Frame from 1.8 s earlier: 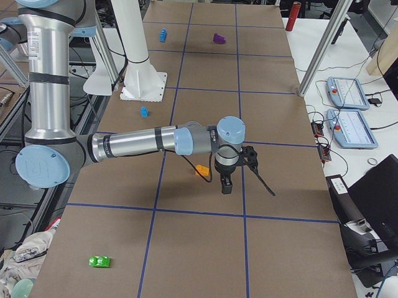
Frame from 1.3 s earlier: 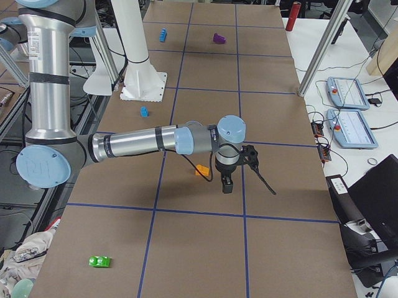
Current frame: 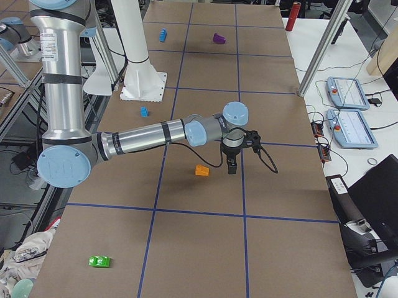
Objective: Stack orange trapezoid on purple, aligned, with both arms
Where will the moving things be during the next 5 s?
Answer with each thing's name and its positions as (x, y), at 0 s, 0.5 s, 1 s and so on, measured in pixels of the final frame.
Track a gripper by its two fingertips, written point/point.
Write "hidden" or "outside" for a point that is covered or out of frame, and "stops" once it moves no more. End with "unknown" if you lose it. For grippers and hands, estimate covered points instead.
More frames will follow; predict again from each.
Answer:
purple trapezoid block: (219, 39) (219, 39) (219, 39) (219, 39) (219, 39) (220, 38) (221, 36) (220, 50) (217, 75) (216, 81) (214, 84)
robot's left gripper: outside/(225, 5) (221, 17)/(219, 22) (216, 28)/(214, 33) (217, 32)/(214, 38) (217, 35)/(215, 40) (217, 37)/(216, 39) (219, 34)/(218, 37) (217, 49)/(216, 51) (214, 73)/(214, 76) (211, 83)/(211, 86) (210, 84)/(209, 87)

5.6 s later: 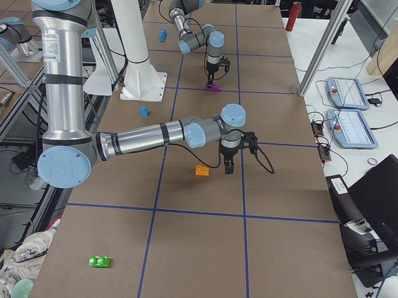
orange trapezoid block: (202, 171) (202, 171) (202, 171) (202, 171) (202, 171) (202, 171) (203, 169) (209, 153) (215, 137) (217, 117) (215, 93)
robot's left gripper: (209, 85)/(209, 88) (209, 84)/(208, 91) (214, 72)/(213, 80) (219, 41)/(215, 47) (224, 24)/(219, 30) (224, 23)/(219, 29) (224, 24)/(219, 29) (224, 24)/(219, 29) (224, 18)/(219, 24) (225, 7)/(220, 12) (224, 4)/(219, 9)
robot's right gripper: (225, 155)/(228, 172) (225, 155)/(227, 172) (224, 153)/(227, 170) (218, 153)/(220, 169) (208, 157)/(208, 173) (202, 160)/(202, 176) (201, 166)/(200, 175) (201, 161)/(201, 167) (212, 134)/(213, 140) (219, 104)/(219, 109) (214, 81)/(213, 85)

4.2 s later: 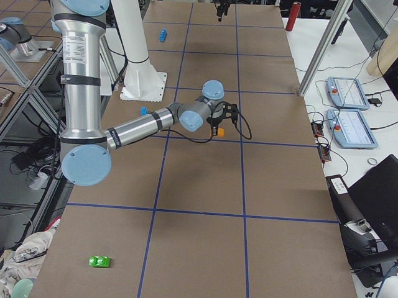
orange trapezoid block: (218, 132) (216, 108) (215, 84) (214, 78) (214, 79) (213, 79) (213, 81) stops
robot's left gripper: (225, 14)/(220, 19) (225, 5)/(220, 10) stops
robot's right gripper: (217, 123)/(217, 129) (218, 94)/(217, 98) (213, 76)/(212, 80) (214, 74)/(213, 78) (213, 76)/(213, 79) (212, 78)/(212, 81) (211, 78)/(210, 82) (210, 79)/(209, 83) stops

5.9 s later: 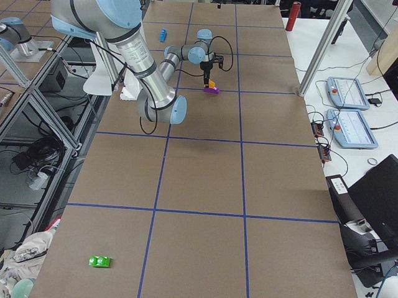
robot's left gripper: (223, 5)/(218, 9) (223, 5)/(218, 9) (225, 1)/(220, 5) outside outside stops
robot's right gripper: (208, 82)/(207, 88) (213, 77)/(212, 86) (225, 82)/(224, 93) (233, 115)/(236, 128) (234, 150)/(241, 167) (219, 186)/(224, 207) (209, 195)/(212, 218) (213, 188)/(214, 211) (213, 185)/(215, 207) (213, 182)/(215, 204) (212, 181)/(215, 202)

